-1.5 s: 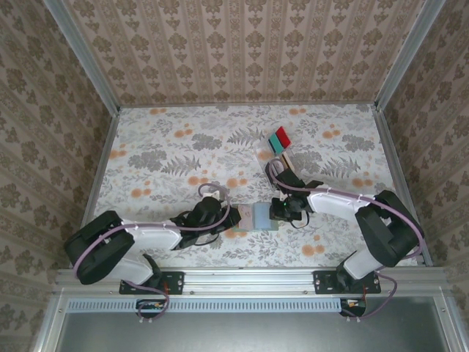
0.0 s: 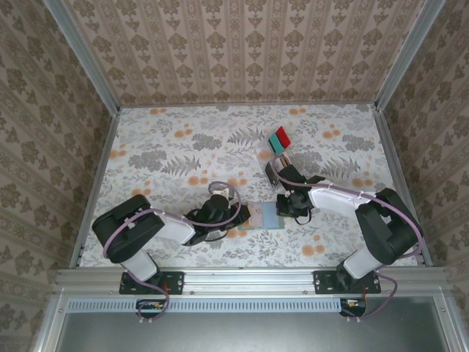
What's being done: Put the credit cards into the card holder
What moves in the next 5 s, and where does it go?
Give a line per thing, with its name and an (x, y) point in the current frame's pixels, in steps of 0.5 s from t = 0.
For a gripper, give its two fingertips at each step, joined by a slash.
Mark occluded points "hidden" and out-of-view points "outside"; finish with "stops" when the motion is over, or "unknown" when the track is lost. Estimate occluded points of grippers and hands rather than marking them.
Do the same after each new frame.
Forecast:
pale pink card: (256, 216) (259, 216) (263, 216) (265, 216) stops
robot's left gripper: (250, 212)/(250, 212) (255, 211)/(255, 211) (257, 212)/(258, 212) (255, 215)/(258, 214) (260, 216)/(261, 216) (259, 216)/(263, 215) (254, 213)/(262, 211) (236, 203)/(249, 200) (223, 203)/(237, 199) (220, 205)/(234, 202) (220, 205)/(234, 201)
robot's right gripper: (281, 213)/(285, 213) (281, 213)/(284, 213) (280, 213)/(284, 214) (279, 213)/(282, 213) (278, 213)/(281, 213) (278, 212)/(282, 213) (278, 192)/(287, 192) (271, 174)/(279, 172) stops

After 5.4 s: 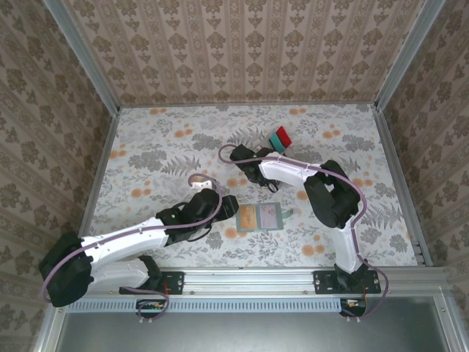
black card: hidden hidden hidden hidden hidden (281, 188) (285, 201) (286, 211) (286, 212) (284, 211) (281, 209)
robot's left gripper: (220, 205)/(234, 201) (220, 206)/(234, 202) (220, 206)/(234, 202) (220, 207)/(235, 203) (221, 208)/(235, 204) (222, 207)/(236, 203) (226, 208)/(240, 204) (226, 209)/(241, 205) (227, 210)/(241, 205) (227, 212)/(241, 207) (226, 216)/(241, 211)
robot's right gripper: (274, 173)/(279, 169) (276, 171)/(280, 168) (277, 170)/(280, 168) (278, 168)/(278, 168) (278, 169)/(278, 169) (282, 185)/(282, 185) (290, 200)/(290, 200) (288, 209)/(290, 209) (285, 210)/(287, 210) (287, 211)/(287, 211) (281, 209)/(281, 209)

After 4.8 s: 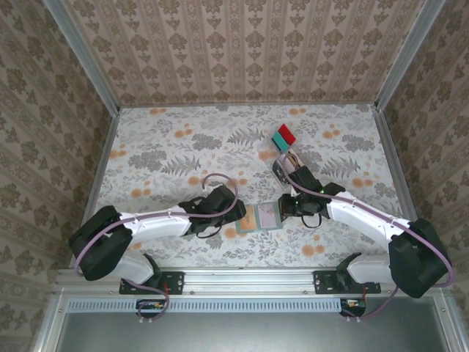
pale pink card: (267, 216) (264, 215) (261, 215) (258, 215) (253, 217) (249, 218) stops
black card: (283, 209) (278, 209) (274, 210) (269, 210) (262, 210) (259, 211) (258, 214) stops
robot's right gripper: (284, 209)/(285, 209) (280, 212)/(281, 212) (276, 212)/(276, 212) (270, 210)/(270, 210) (264, 208)/(265, 208) (260, 208)/(261, 209) (261, 214)/(261, 214) (262, 218)/(263, 218) (263, 218)/(264, 219) (261, 218)/(261, 218) (265, 217)/(266, 217)

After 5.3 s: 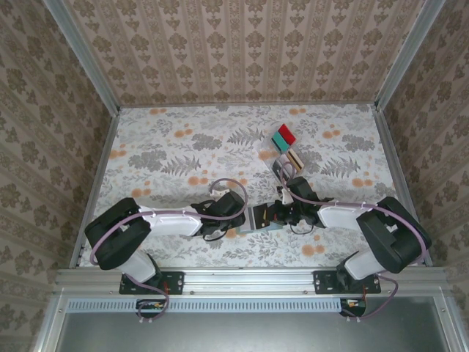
black card: (261, 216) (260, 216) (259, 216) (257, 216) (256, 217) (255, 218) (257, 218) (257, 219) (256, 219) (253, 219) (251, 219)

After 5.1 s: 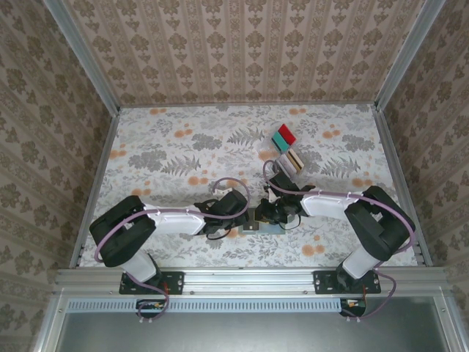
robot's left gripper: (239, 217)/(244, 215) (239, 217)/(245, 215) (239, 217)/(245, 215) (239, 215)/(246, 213) (237, 205)/(246, 202) stops
robot's right gripper: (255, 219)/(258, 220) (262, 217)/(267, 218) (272, 216)/(278, 217) (296, 166)/(310, 169) (293, 154)/(306, 159) (290, 157)/(302, 160) (287, 156)/(298, 153) (286, 160)/(295, 157) (287, 163)/(296, 159) stops

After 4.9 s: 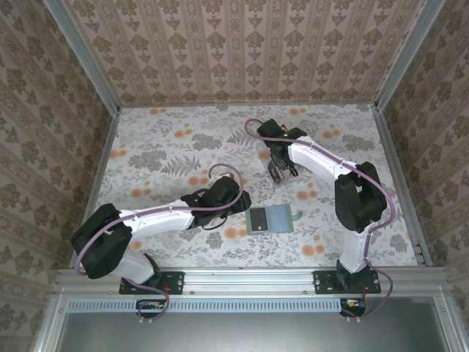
gold card with black stripe: (288, 164) (288, 164) (288, 164) (288, 164) (288, 164) (287, 162) (282, 169) (274, 174) (265, 179) (264, 187) (262, 200)
robot's left gripper: (236, 202)/(247, 199) (236, 202)/(247, 199) (236, 202)/(247, 199) (236, 202)/(247, 199) (236, 202)/(247, 199) (236, 202)/(246, 199) (237, 198)/(248, 195) (245, 186)/(254, 181) (256, 183)/(260, 179) (259, 180)/(260, 180) (257, 203)/(258, 203)
robot's right gripper: (289, 161)/(298, 156) (289, 163)/(297, 158) (291, 161)/(299, 157) (292, 160)/(298, 157) (294, 158)/(297, 156) (293, 156)/(294, 156) (294, 164)/(294, 164) (275, 179)/(275, 179) (271, 179)/(271, 179) (272, 182)/(273, 183) (273, 203)/(278, 205)

